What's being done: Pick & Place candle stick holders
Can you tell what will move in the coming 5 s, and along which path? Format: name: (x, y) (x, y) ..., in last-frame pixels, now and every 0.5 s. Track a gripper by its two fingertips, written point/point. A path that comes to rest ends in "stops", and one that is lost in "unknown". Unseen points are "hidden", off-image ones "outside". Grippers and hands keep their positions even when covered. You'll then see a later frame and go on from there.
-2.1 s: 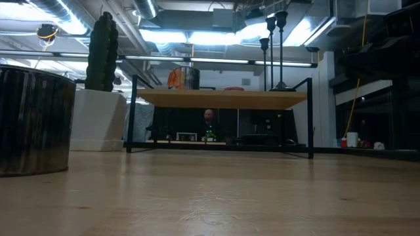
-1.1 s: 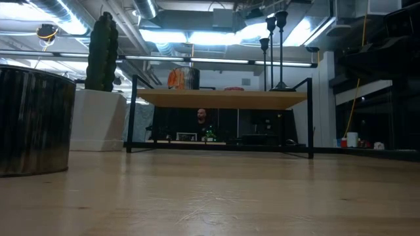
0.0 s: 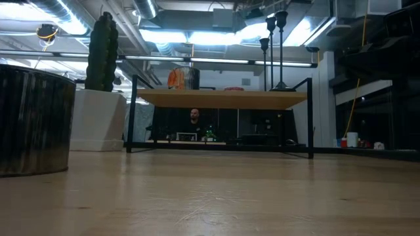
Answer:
shiny metal can with orange tag: (24, 121) (45, 122) (102, 126) stops
robot's left gripper: outside outside (112, 133)/(112, 133) (90, 97)/(80, 99) (69, 66)/(51, 70) (40, 104)/(15, 117) (49, 101)/(35, 114) (59, 79)/(56, 69) (30, 92)/outside (44, 92)/(17, 77) (48, 97)/(11, 77)

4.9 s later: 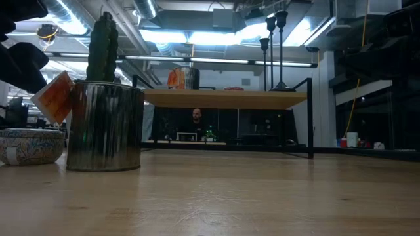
multicolored patterned candle tin: (30, 146) (30, 146) (30, 146) (25, 147) (24, 141) (22, 128) (36, 88) (93, 36) hidden hidden hidden
robot's left gripper: (47, 96)/(13, 77) (50, 98)/(6, 85) (47, 132)/(10, 139) (36, 154)/(4, 163) (31, 155)/(6, 159) (28, 142)/(2, 135) (43, 114)/(16, 98) (104, 52)/(94, 27) (164, 15)/outside outside outside

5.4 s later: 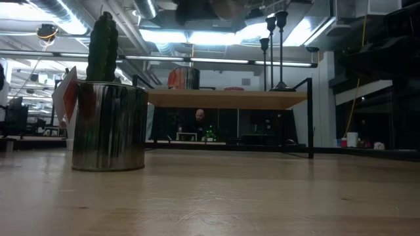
multicolored patterned candle tin: (227, 5) (244, 38) (248, 69) (246, 88) stops
robot's left gripper: (228, 13)/outside (254, 42)/(269, 32) (242, 76)/(258, 71) (240, 93)/(256, 89) (240, 86)/(259, 81) (244, 68)/(259, 68) (247, 71)/(248, 71) (245, 85)/(245, 85) (259, 68)/(259, 68) (302, 1)/(303, 1) outside

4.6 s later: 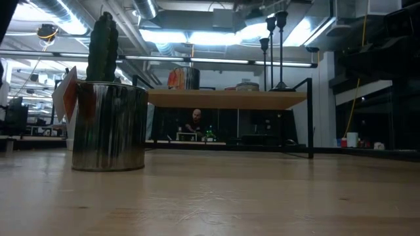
robot's left gripper: outside outside outside outside outside outside outside outside outside outside (229, 2)/outside

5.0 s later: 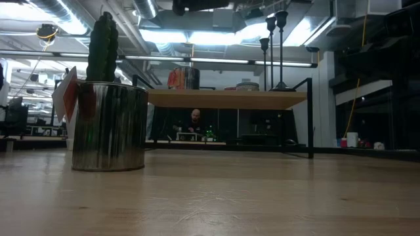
robot's left gripper: (229, 2)/outside (228, 8)/(236, 1) (228, 9)/(237, 2) (229, 8)/outside (229, 7)/outside (229, 8)/outside (229, 9)/outside (227, 14)/(236, 3) (228, 8)/outside (229, 1)/outside outside
robot's right gripper: (347, 57)/(339, 59) (347, 57)/(339, 59) (347, 57)/(339, 59) (353, 52)/(344, 55) (375, 34)/(362, 42) outside outside outside outside outside outside

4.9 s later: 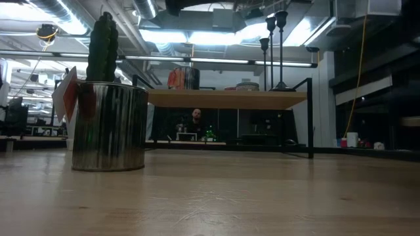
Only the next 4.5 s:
blue floral candle tin: hidden (392, 182) (392, 182) (392, 182) (350, 177) (298, 171) (245, 165) stops
robot's left gripper: outside outside outside outside outside outside outside (234, 25)/outside (236, 25)/outside (239, 29)/outside
robot's right gripper: outside (346, 117)/(328, 117) outside outside (411, 164)/(374, 160) (320, 123)/(301, 124) (388, 32)/(373, 38) (387, 60)/(376, 64) (378, 91)/(370, 93) (361, 79)/(354, 80)

